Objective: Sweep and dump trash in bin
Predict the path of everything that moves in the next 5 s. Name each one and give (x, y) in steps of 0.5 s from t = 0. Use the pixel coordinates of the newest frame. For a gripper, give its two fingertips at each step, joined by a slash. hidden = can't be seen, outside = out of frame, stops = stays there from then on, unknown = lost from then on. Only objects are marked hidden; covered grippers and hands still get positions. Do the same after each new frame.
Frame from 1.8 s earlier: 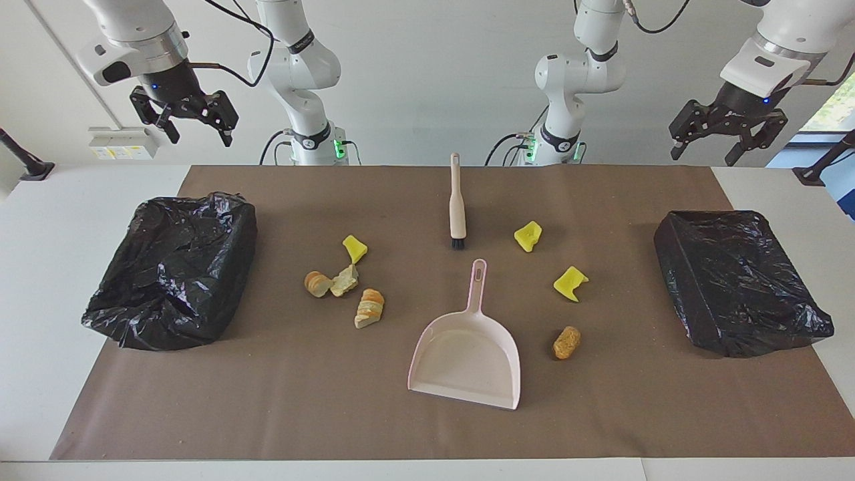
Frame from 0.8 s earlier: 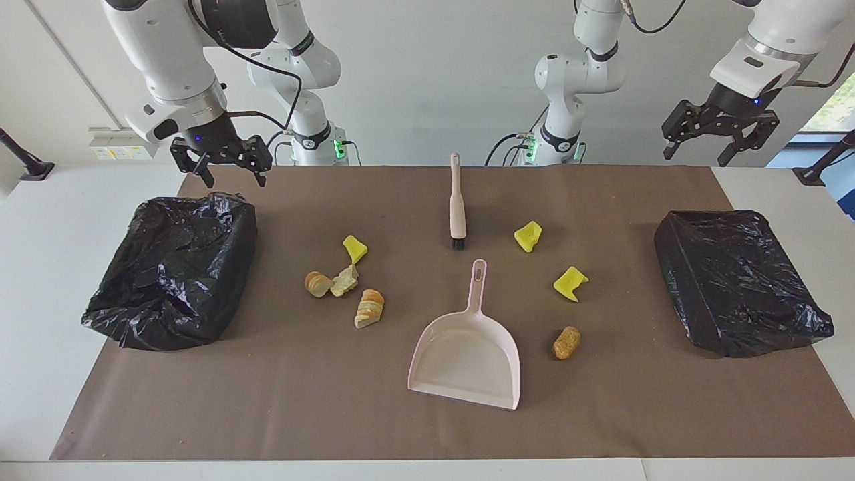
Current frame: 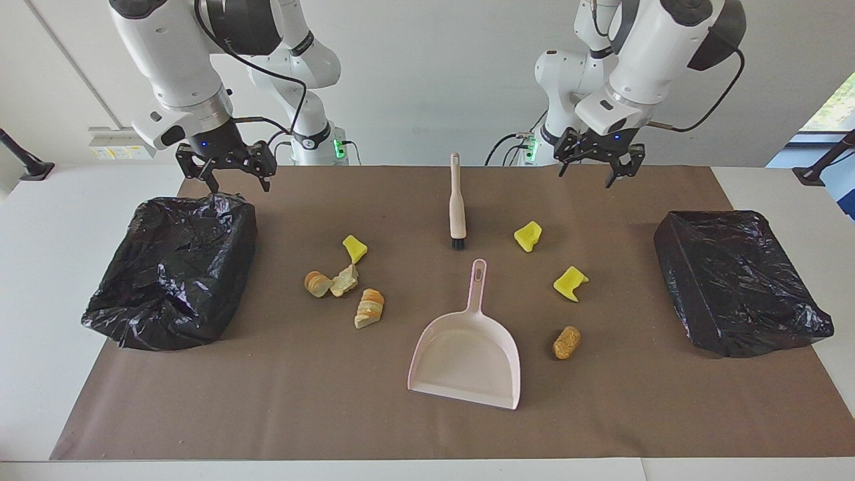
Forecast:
beige hand brush: (457, 206) (457, 206) (457, 206) (457, 206) (457, 205) (465, 205) (520, 216) (605, 252) (647, 305) (649, 343) (632, 350)
robot's left gripper: (564, 175)/(607, 184) (500, 172)/(538, 180) (459, 175)/(493, 181) (443, 179)/(471, 182) (447, 178)/(459, 179) (455, 174)/(464, 175) (507, 181)/(516, 180) (590, 213)/(600, 212) (633, 265)/(645, 265) (657, 297)/(669, 301) (653, 322)/(664, 330)
robot's right gripper: (218, 190)/(266, 189) (221, 192)/(267, 190) (224, 192)/(270, 190) (226, 194)/(272, 192) (227, 194)/(272, 192) (228, 196)/(273, 193) (233, 198)/(278, 196) (324, 241)/(365, 243) (410, 286)/(446, 290) (452, 283)/(489, 285) (459, 285)/(495, 286)

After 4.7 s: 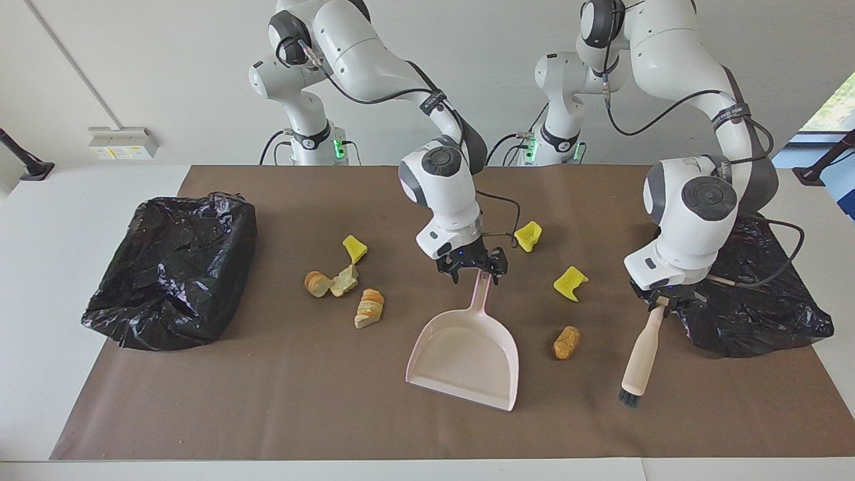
beige hand brush: (644, 353) (623, 347) (602, 351) (600, 329) (581, 287) (577, 268) (590, 272) (604, 259) (582, 243) (519, 227) (490, 222)
pink dustpan: (465, 350) (465, 350) (468, 346) (446, 297) (440, 241) (442, 219) (454, 232) (465, 234) stops
yellow sponge piece: (528, 237) (528, 237) (528, 237) (528, 237) (528, 237) (528, 237) (528, 237) (528, 237) (526, 236) (469, 223) (462, 222)
notched yellow sponge piece: (570, 282) (570, 282) (570, 282) (570, 282) (563, 258) (560, 244) (560, 244) (560, 244) (557, 244) (498, 235) (474, 235)
brown nugget: (566, 342) (566, 342) (565, 339) (563, 320) (550, 277) (544, 261) (544, 262) (544, 262) (543, 262) (503, 254) (461, 249)
robot's left gripper: (653, 309)/(665, 314) (657, 323)/(666, 332) (637, 336)/(642, 346) (636, 329)/(639, 339) (614, 281)/(616, 290) (607, 256)/(610, 265) (618, 250)/(626, 256) (608, 221)/(618, 223) (572, 209)/(581, 209) (511, 198)/(520, 198) (484, 191)/(493, 192)
robot's right gripper: (458, 281)/(495, 283) (461, 288)/(492, 288) (462, 292)/(475, 292) (421, 249)/(434, 244) (393, 198)/(402, 190) (399, 194)/(404, 184) (412, 220)/(415, 210) (423, 224)/(425, 214) stops

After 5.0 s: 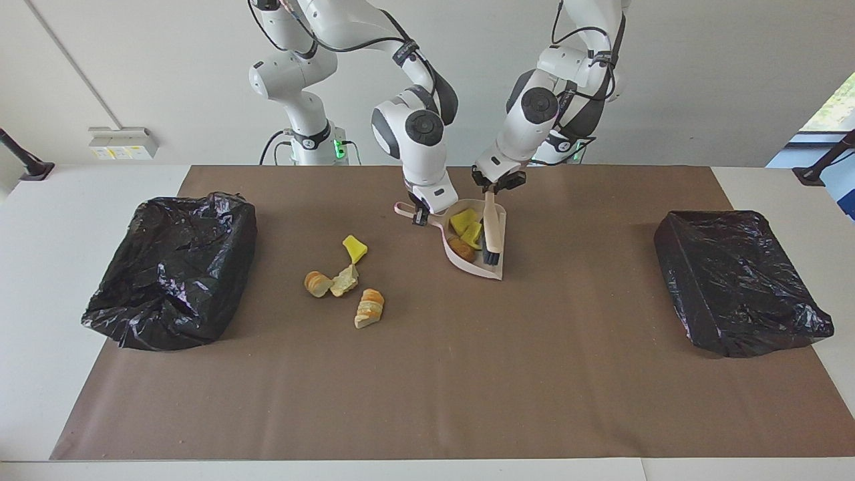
beige hand brush: (490, 222) (530, 234) (529, 234) (497, 224) (489, 197) (498, 194) (504, 195) (477, 188) (465, 185) stops
pink dustpan: (465, 234) (465, 234) (460, 235) (456, 234) (456, 234) (452, 234) (420, 231) (326, 235) (204, 232) (131, 230) (106, 229)
yellow sponge piece: (462, 222) (462, 222) (457, 223) (453, 222) (453, 222) (450, 221) (418, 216) (330, 215) (222, 210) (164, 208) (187, 221)
notched yellow sponge piece: (474, 235) (501, 242) (501, 243) (478, 241) (483, 242) (480, 242) (448, 239) (352, 241) (234, 236) (194, 235) (185, 228)
brown nugget: (461, 249) (460, 249) (453, 250) (449, 249) (449, 249) (446, 249) (409, 246) (301, 247) (179, 240) (153, 231) (191, 220)
robot's left gripper: (484, 191)/(493, 192) (516, 201)/(526, 202) (516, 202)/(525, 202) (487, 193)/(496, 194) (474, 167)/(483, 166) (477, 160)/(486, 159) (487, 165)/(496, 164) (461, 162)/(470, 161) (451, 160)/(460, 159) (449, 158)/(460, 157) (445, 167)/(475, 169)
robot's right gripper: (423, 223)/(426, 213) (422, 223)/(425, 213) (414, 223)/(418, 213) (412, 221)/(415, 211) (412, 221)/(415, 211) (411, 221)/(414, 211) (370, 216)/(374, 205) (277, 210)/(285, 199) (134, 196)/(145, 186) (51, 206)/(61, 195) (40, 216)/(43, 202)

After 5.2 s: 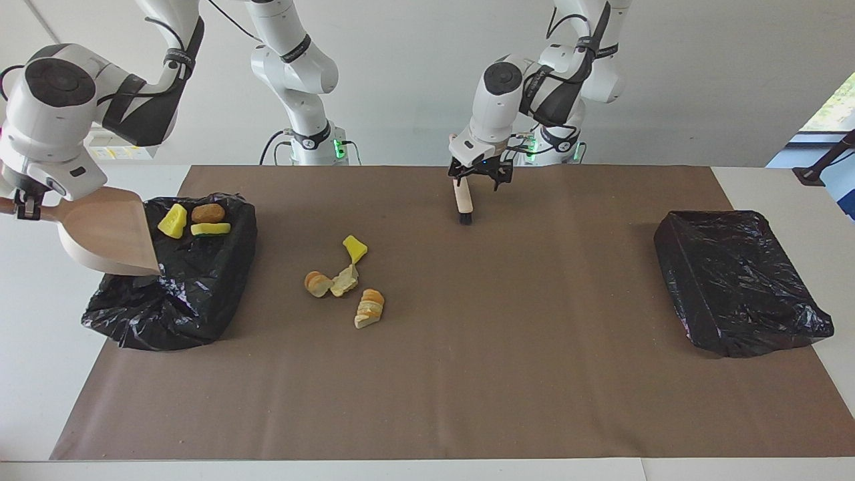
pink dustpan: (99, 228) (80, 223) (162, 224) (283, 249) (406, 274) (465, 293) (478, 303) stops
robot's left gripper: (459, 184)/(492, 188) (528, 196)/(571, 204) (611, 173)/(661, 182) (641, 155)/(693, 165) (642, 150)/(694, 160) (642, 148)/(694, 158) (642, 148)/(694, 158) (642, 149)/(695, 158) (638, 172)/(691, 181) (559, 226)/(606, 237) (488, 242)/(529, 249)
robot's right gripper: (23, 218)/(25, 204) outside/(4, 183) (97, 169)/(112, 161) (254, 190)/(268, 186) (401, 221)/(414, 220) (466, 241)/(479, 241) (471, 254)/(483, 253) (441, 249)/(472, 249) (420, 183)/(458, 183) (434, 145)/(467, 141) (434, 154)/(464, 151)

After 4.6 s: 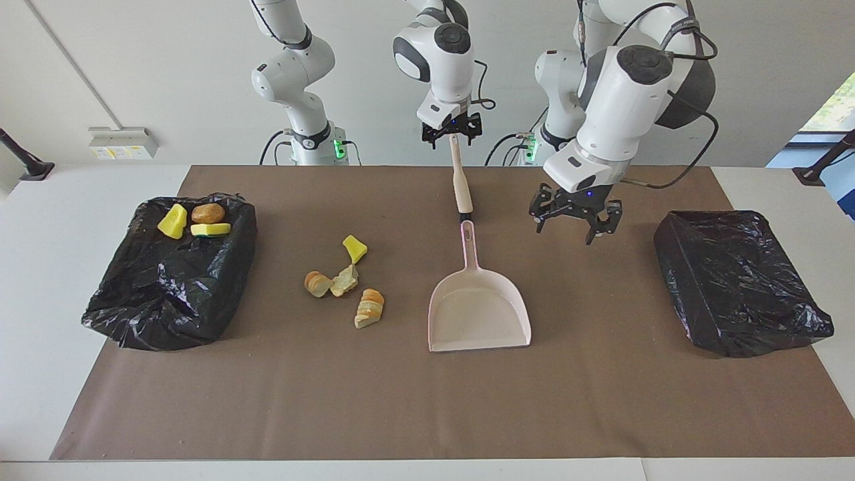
beige hand brush: (461, 183) (461, 183) (461, 183) (460, 183) (449, 181) (412, 184) (341, 215) (284, 264) (328, 283) (391, 263) (403, 240)
pink dustpan: (477, 303) (477, 303) (477, 303) (477, 304) (480, 306) (484, 303) (482, 295) (463, 277) (450, 267) stops
small round croissant piece: (318, 283) (318, 283) (318, 283) (318, 283) (318, 283) (318, 283) (318, 283) (320, 283) (344, 282) (412, 270) (440, 264)
pale bread piece: (345, 281) (345, 281) (345, 281) (345, 281) (345, 281) (345, 281) (345, 281) (347, 280) (368, 278) (429, 284) (455, 284)
striped croissant piece: (369, 309) (369, 309) (369, 309) (369, 309) (369, 309) (369, 309) (369, 309) (369, 309) (371, 309) (415, 305) (433, 298)
robot's left gripper: (541, 231)/(586, 241) (472, 249)/(510, 255) (457, 255)/(489, 257) (468, 258)/(480, 259) (482, 258)/(494, 260) (513, 255)/(524, 261) (520, 256)/(529, 265) (507, 250)/(512, 259) (494, 246)/(498, 256) stops
robot's right gripper: (435, 147)/(468, 143) (436, 155)/(466, 151) (442, 155)/(471, 152) (451, 157)/(462, 155) (446, 152)/(454, 151) (412, 148)/(421, 148) (348, 176)/(358, 177) (278, 228)/(289, 229) (323, 244)/(333, 243) (386, 230)/(395, 228) (397, 202)/(406, 198)

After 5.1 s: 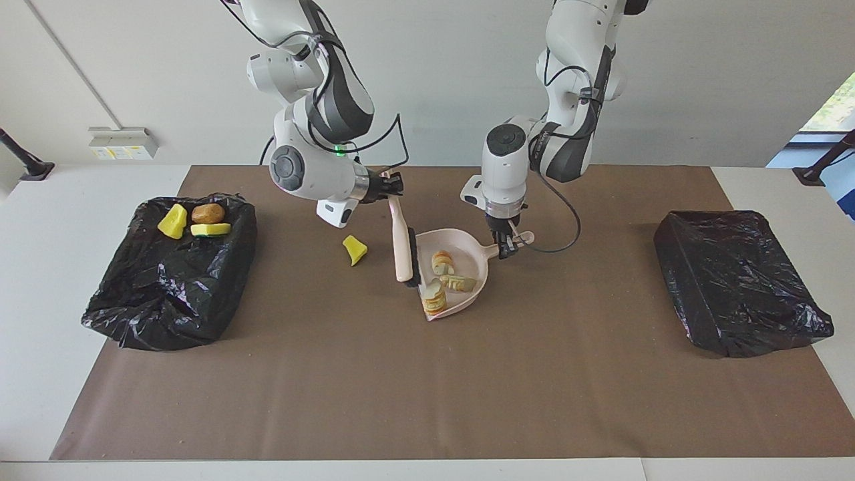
beige hand brush: (402, 237) (401, 253) (399, 269) (393, 237) (337, 216) (356, 217) (383, 217) (415, 208) (427, 204) (410, 200) (421, 199)
pink dustpan: (456, 270) (454, 270) (453, 270) (453, 270) (443, 257) (449, 254) (456, 252) (459, 251) (464, 257) stops
yellow and green sponge piece: (354, 249) (354, 249) (354, 249) (354, 249) (354, 249) (371, 252) (394, 254) (428, 247) (438, 249) (422, 258) (414, 261)
small round croissant piece: (442, 263) (443, 263) (444, 263) (446, 258) (434, 247) (442, 244) (452, 242) (459, 237) (462, 242) stops
pale bread piece: (457, 283) (456, 285) (456, 286) (462, 278) (446, 267) (452, 264) (460, 261) (466, 258) (470, 266) stops
striped croissant piece: (434, 297) (431, 294) (428, 291) (436, 279) (422, 265) (427, 262) (435, 259) (445, 257) (448, 262) stops
robot's right gripper: (392, 196)/(400, 193) (344, 217)/(354, 214) (376, 235)/(385, 231) (386, 198)/(395, 195) (340, 175)/(350, 176) (333, 178)/(343, 178) (387, 180)/(395, 179) (413, 173)/(421, 169) (422, 165)/(430, 162) (400, 166)/(408, 163) (412, 163)/(420, 160)

